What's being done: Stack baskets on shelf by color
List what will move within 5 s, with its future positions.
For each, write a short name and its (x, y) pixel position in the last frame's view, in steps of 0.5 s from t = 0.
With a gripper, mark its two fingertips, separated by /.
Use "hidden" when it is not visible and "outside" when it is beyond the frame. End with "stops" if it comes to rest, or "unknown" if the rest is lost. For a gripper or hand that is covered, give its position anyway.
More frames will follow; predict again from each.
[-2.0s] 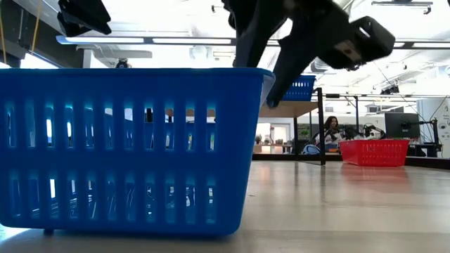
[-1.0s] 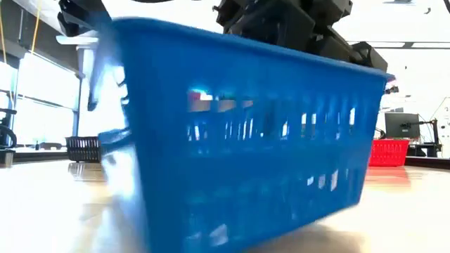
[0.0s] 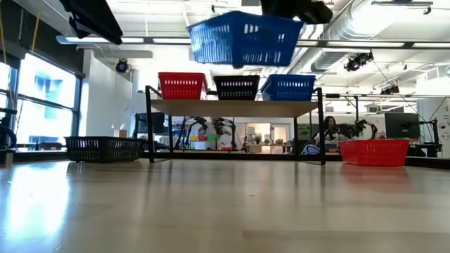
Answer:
blue plastic basket: (245, 39) (266, 30) (285, 37) (285, 51) (284, 65) (285, 77) (287, 78) (287, 82) stops
robot's left gripper: (122, 43)/(122, 37) (127, 46)/(128, 41) (130, 50)/(132, 46) (131, 53)/(133, 49) (131, 53)/(133, 49) (131, 53)/(133, 49) (131, 53)/(133, 49) (131, 53)/(133, 49) (127, 54)/(129, 50) (107, 60)/(105, 56) (86, 70)/(75, 67)
robot's right gripper: (263, 44)/(263, 44) (280, 29)/(280, 29) (298, 38)/(298, 38) (298, 58)/(298, 58) (297, 69)/(297, 69) (297, 75)/(297, 75) (301, 76)/(301, 76) (298, 75)/(301, 76) (299, 67)/(305, 69) (304, 48)/(310, 52) (304, 38)/(310, 42)

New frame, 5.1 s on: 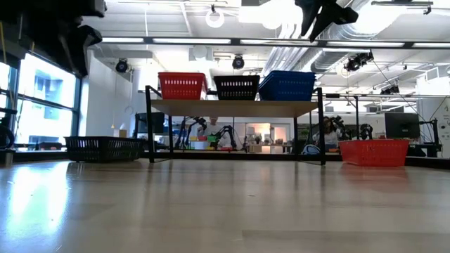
black plastic basket: (104, 149) (104, 149) (104, 149) (104, 149) (97, 149) (89, 142) (89, 107) (120, 56) (146, 30) (150, 38) (152, 53)
robot's left gripper: (85, 75)/(72, 72) (97, 97)/(86, 99) (95, 123)/(83, 127) (92, 137)/(78, 140) (86, 146)/(79, 148) (67, 141)/(67, 141) (65, 100)/(65, 100) (92, 43)/(92, 43) (120, 1)/(120, 1) (119, 34)/(119, 34) (122, 53)/(122, 53)
robot's right gripper: (303, 37)/(309, 41) (303, 36)/(309, 40) (304, 36)/(309, 40) (305, 36)/(309, 40) (305, 36)/(309, 40) (304, 35)/(310, 40) (298, 27)/(305, 32) outside/(273, 1) outside outside outside/(218, 3)

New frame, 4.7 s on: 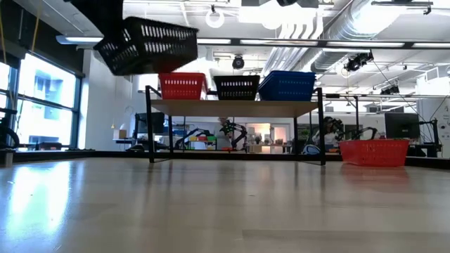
black plastic basket: (148, 46) (154, 57) (157, 58) (157, 58) (159, 53) (167, 63) (188, 55) (213, 27) (236, 16) (243, 20) (243, 32)
robot's left gripper: (119, 46)/(119, 46) (122, 57)/(122, 57) (124, 58)/(124, 58) (124, 58)/(124, 58) (132, 57)/(131, 57) (131, 59)/(118, 65) (129, 43)/(112, 49) (138, 25)/(127, 29) (141, 28)/(133, 31) (144, 37)/(137, 41) (144, 44)/(139, 48)
robot's right gripper: outside (205, 4)/(214, 15) (189, 24)/(203, 39) (179, 43)/(193, 57) (187, 55)/(187, 55) (191, 59)/(192, 59) (220, 70)/(220, 70) (240, 33)/(240, 33) (255, 21)/(255, 21) (258, 27)/(258, 27) (256, 19)/(256, 19)

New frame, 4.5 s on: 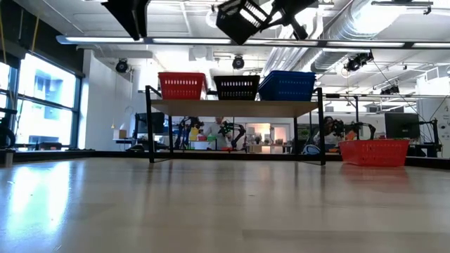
black plastic basket: (243, 20) (243, 32) (244, 44) (244, 54) (246, 55) (246, 57) (241, 82) stops
robot's left gripper: (144, 37)/(137, 41) (144, 44)/(139, 48) (143, 48)/(139, 50) (142, 48)/(139, 50) (142, 48)/(139, 50) (142, 48)/(139, 50) (143, 48)/(139, 50) (143, 48)/(140, 50) (148, 48)/(147, 50) (149, 48)/(148, 50) (153, 51)/(154, 52)
robot's right gripper: (258, 27)/(258, 27) (256, 19)/(256, 19) (258, 44)/(258, 44) (260, 60)/(260, 60) (261, 61)/(261, 61) (260, 60)/(260, 61) (257, 56)/(262, 61) (265, 46)/(270, 51) (300, 59)/(305, 59) (327, 67)/(333, 65) (352, 88)/(359, 87)

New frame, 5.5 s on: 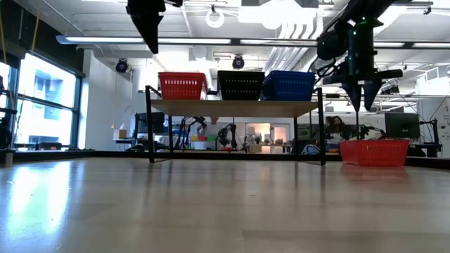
robot's left gripper: (155, 53)/(156, 54) (155, 52)/(156, 54) (155, 53)/(156, 54) (155, 52)/(156, 54) (156, 52)/(157, 54) (156, 52)/(157, 54) (164, 51)/(166, 52) stops
robot's right gripper: (357, 111)/(365, 110) (351, 112)/(359, 112) (366, 110)/(373, 109) (372, 94)/(379, 94) (373, 81)/(377, 82) (369, 77)/(369, 77) (371, 87)/(368, 85) (366, 102)/(363, 99) (364, 117)/(362, 110) (376, 131)/(374, 122) (404, 145)/(400, 134)

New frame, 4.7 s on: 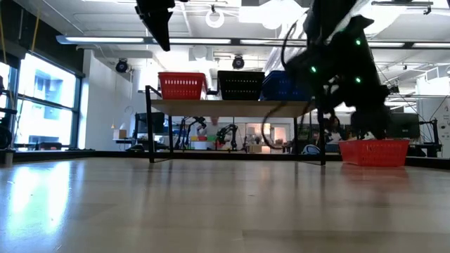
red plastic basket: (374, 153) (374, 153) (374, 153) (375, 153) (392, 150) (400, 133) (362, 111) (324, 90) (324, 87) (335, 104) (342, 126)
robot's left gripper: (166, 50)/(168, 51) (166, 50)/(168, 51) (166, 51)/(169, 51) (166, 51)/(169, 51) (166, 51)/(168, 51) (166, 51)/(169, 51) (166, 52)/(168, 50) (160, 50)/(158, 45) (154, 49)/(151, 44) (157, 48)/(158, 42) (158, 46)/(160, 40)
robot's right gripper: (377, 138)/(375, 128) (417, 145)/(411, 133) (397, 152)/(392, 141) (392, 160)/(388, 150) (406, 155)/(405, 154) (413, 137)/(413, 137) (368, 94)/(368, 94) (317, 61)/(317, 61) (330, 83)/(330, 83) (355, 99)/(355, 99) (372, 137)/(372, 137)

